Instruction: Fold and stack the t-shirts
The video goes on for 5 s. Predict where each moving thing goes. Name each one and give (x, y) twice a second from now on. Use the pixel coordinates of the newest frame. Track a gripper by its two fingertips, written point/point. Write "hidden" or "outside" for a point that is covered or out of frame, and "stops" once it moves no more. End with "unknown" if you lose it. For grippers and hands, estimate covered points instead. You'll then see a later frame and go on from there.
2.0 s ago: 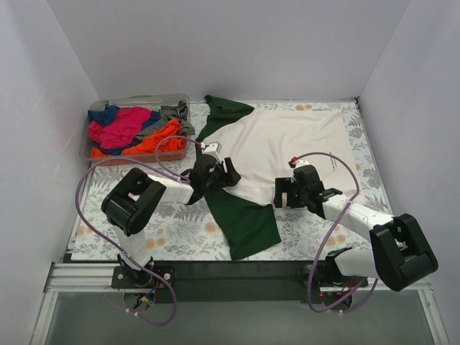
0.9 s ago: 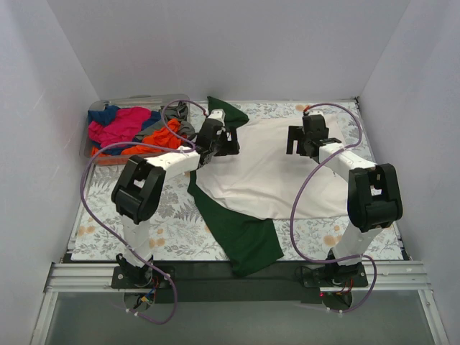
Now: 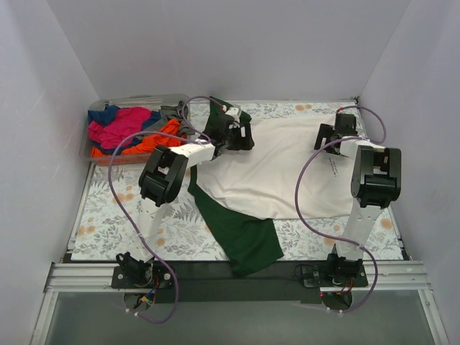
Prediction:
robot's left gripper: (238, 144)/(254, 145) (244, 147)/(261, 149) (229, 105)/(250, 104) (224, 124)/(242, 122) (223, 120)/(241, 119) (229, 123)/(236, 122) (234, 121)/(236, 121) (244, 102)/(247, 102) (237, 104)/(257, 107) (229, 113)/(249, 115) (231, 111)/(246, 112)
robot's right gripper: (320, 148)/(340, 152) (334, 150)/(354, 156) (315, 134)/(336, 137) (305, 140)/(326, 141) (305, 141)/(327, 142) (305, 141)/(326, 143) (287, 143)/(308, 142) (266, 143)/(285, 139) (265, 145)/(284, 142) stops

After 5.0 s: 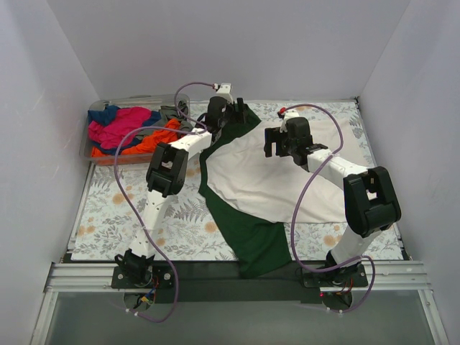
robot's left gripper: (231, 111)/(246, 112) (230, 116)/(243, 117) (234, 114)/(240, 115) (235, 113)/(237, 113) (237, 100)/(241, 101) (233, 91)/(248, 95) (219, 117)/(236, 119) (239, 151)/(256, 154) (230, 157)/(247, 159) (227, 161)/(244, 163) (222, 163)/(240, 165)
robot's right gripper: (265, 148)/(284, 145) (265, 148)/(284, 145) (265, 148)/(284, 145) (265, 148)/(284, 145) (265, 150)/(284, 147) (264, 153)/(283, 150) (267, 148)/(287, 145) (271, 152)/(291, 150) (271, 162)/(291, 160) (270, 168)/(289, 166) (266, 179)/(285, 178)

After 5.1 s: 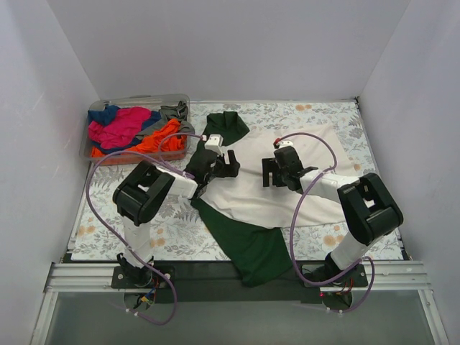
robot's left gripper: (221, 164)/(238, 165) (215, 131)/(234, 132) (218, 133)/(233, 136) (214, 123)/(228, 125) (223, 120)/(225, 121) (226, 111)/(228, 111) (218, 101)/(235, 104) (213, 107)/(232, 111) (214, 107)/(233, 108) (210, 123)/(229, 123) (211, 124)/(230, 125)
robot's right gripper: (265, 181)/(285, 179) (266, 179)/(286, 177) (269, 169)/(291, 167) (270, 171)/(292, 169) (270, 172)/(291, 169) (268, 174)/(289, 171) (267, 175)/(288, 172) (266, 175)/(287, 172) (263, 177)/(284, 173) (263, 177)/(284, 174) (261, 180)/(281, 176)

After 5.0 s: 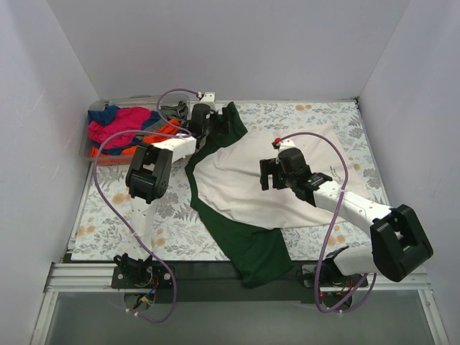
white t-shirt with green sleeves: (270, 187) (270, 187) (270, 187) (270, 187) (270, 186) (270, 186) (270, 186) (270, 186) (270, 186) (270, 181) (267, 168)
robot's left gripper: (212, 124)/(230, 124) (218, 119)/(237, 120) (218, 129)/(236, 129) (215, 124)/(233, 124) (215, 118)/(233, 119) (216, 108)/(235, 110) (220, 100)/(240, 104) (225, 116)/(245, 119) (226, 164)/(247, 165) (230, 151)/(250, 152) (233, 134)/(252, 133)
robot's right gripper: (261, 180)/(281, 176) (260, 180)/(281, 176) (261, 180)/(281, 176) (261, 180)/(281, 176) (260, 183)/(281, 179) (259, 183)/(280, 179) (260, 183)/(280, 178) (274, 172)/(295, 170) (295, 165)/(316, 166) (298, 157)/(318, 159) (299, 144)/(319, 146)

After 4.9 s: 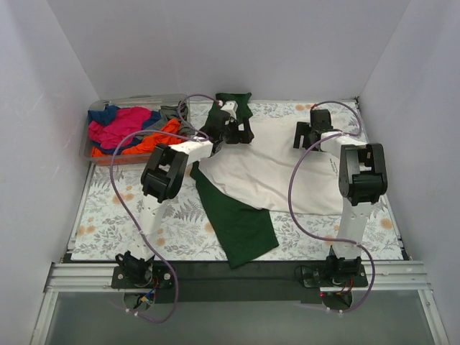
white t-shirt with green sleeves: (267, 170) (267, 161) (267, 160) (267, 160) (267, 160) (267, 160) (267, 160) (267, 160) (268, 157) (272, 154) (272, 154)
robot's left gripper: (233, 136)/(252, 136) (232, 129)/(251, 131) (231, 143)/(254, 148) (212, 211)/(236, 210) (212, 221)/(235, 216) (220, 229)/(243, 226) (225, 234)/(240, 233) (229, 238)/(232, 238) (237, 217)/(239, 217) (235, 184)/(237, 184) (237, 183)/(239, 184)
robot's right gripper: (298, 146)/(318, 148) (298, 136)/(317, 138) (310, 134)/(333, 138) (316, 152)/(340, 156) (317, 153)/(342, 158) (316, 151)/(340, 155) (314, 150)/(339, 154) (316, 150)/(340, 154) (318, 151)/(343, 155) (338, 167)/(361, 177) (351, 187)/(370, 202)

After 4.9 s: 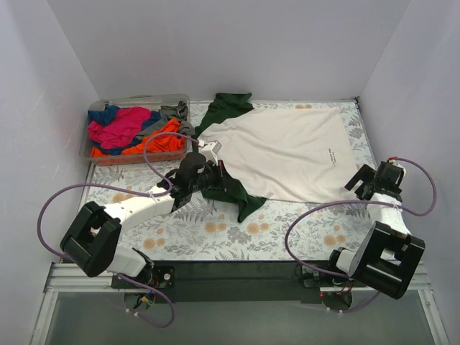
robot's left gripper: (237, 183)/(239, 183) (236, 184)/(238, 184) (235, 184)/(237, 184) (235, 183)/(237, 184) (232, 189)/(234, 190) (228, 207)/(230, 208) (231, 184)/(233, 184) (224, 147)/(226, 147) (222, 136)/(224, 135) (221, 135)/(223, 134) (215, 133)/(217, 132)
robot's right gripper: (351, 187)/(372, 202) (351, 188)/(366, 201) (358, 194)/(366, 201) (363, 196)/(364, 197) (374, 186)/(375, 187) (375, 190)/(377, 192) (371, 187)/(373, 188) (368, 167)/(370, 168) (361, 162)/(362, 163) (358, 163)/(360, 164) (363, 159)/(365, 160)

